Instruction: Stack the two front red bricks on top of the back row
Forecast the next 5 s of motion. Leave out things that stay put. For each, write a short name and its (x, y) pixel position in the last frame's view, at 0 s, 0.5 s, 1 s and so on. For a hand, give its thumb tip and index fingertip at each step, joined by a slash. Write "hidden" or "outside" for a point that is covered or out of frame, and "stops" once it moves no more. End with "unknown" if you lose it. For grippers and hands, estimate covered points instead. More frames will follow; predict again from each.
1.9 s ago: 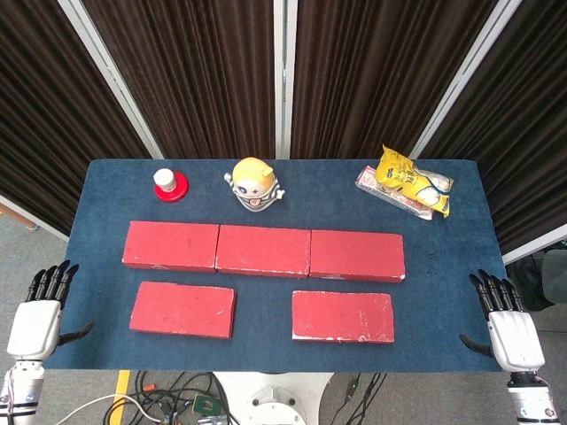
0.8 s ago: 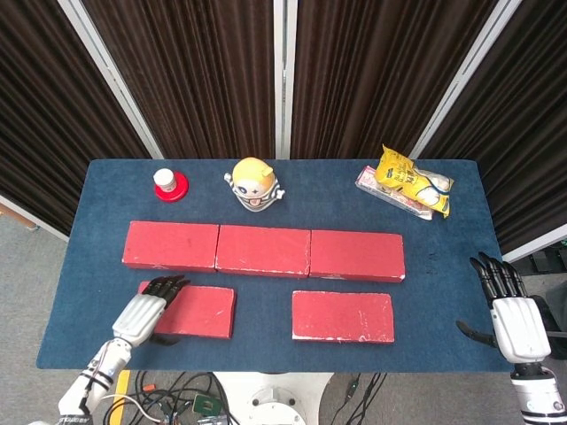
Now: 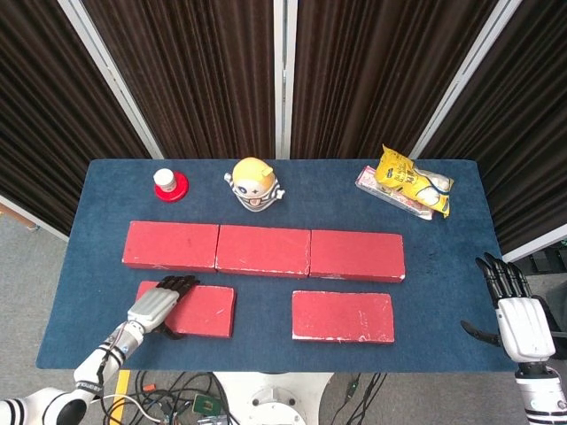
red brick: (183, 310) (184, 307) (187, 281) (198, 255) (209, 242) stops
left robot hand: (183, 336)/(200, 282) (186, 334)/(202, 280) (185, 311)/(200, 253) (198, 284)/(212, 228) (212, 268)/(226, 216) (214, 267)/(229, 215) stops
right robot hand: (461, 321)/(476, 258) (462, 321)/(477, 259) (465, 320)/(482, 257) (467, 319)/(485, 257) (468, 319)/(486, 257) stops

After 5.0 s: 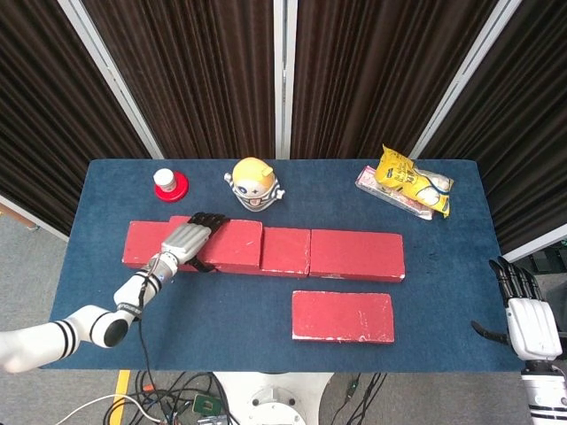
red brick: (343, 316) (343, 316) (343, 316) (343, 316) (343, 316) (343, 316) (343, 316) (343, 316) (344, 316) (343, 309) (343, 257)
left robot hand: (215, 267)/(231, 219) (214, 268)/(230, 220) (214, 266)/(230, 216) (176, 272)/(187, 216) (132, 288)/(134, 227) (112, 305)/(106, 244) (108, 309)/(101, 248) stops
right robot hand: (471, 321)/(489, 260) (472, 321)/(491, 260) (474, 321)/(493, 260) (447, 329)/(450, 265) (406, 343)/(384, 282) (363, 347)/(333, 291) (352, 346)/(324, 290) (348, 345)/(325, 289) (350, 345)/(325, 289) (352, 337)/(325, 281) (347, 283)/(325, 227)

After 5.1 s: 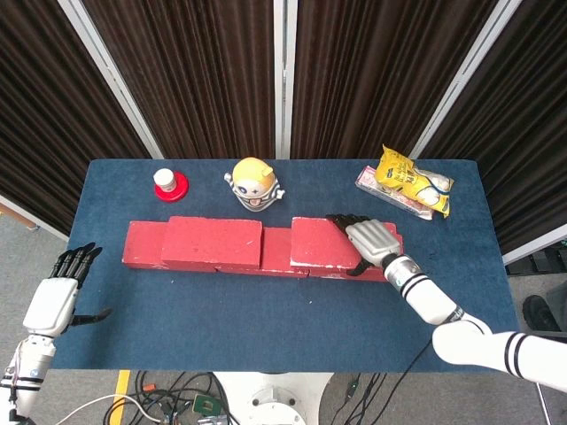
red brick: (343, 246) (318, 244) (319, 246) (319, 247) (315, 247) (313, 247) stops
right robot hand: (346, 273)/(325, 216) (322, 269)/(298, 219) (322, 271)/(300, 220) (321, 271)/(300, 221) (317, 272)/(297, 221) (315, 272)/(295, 221) (314, 272)/(294, 221) (312, 272)/(293, 221) stops

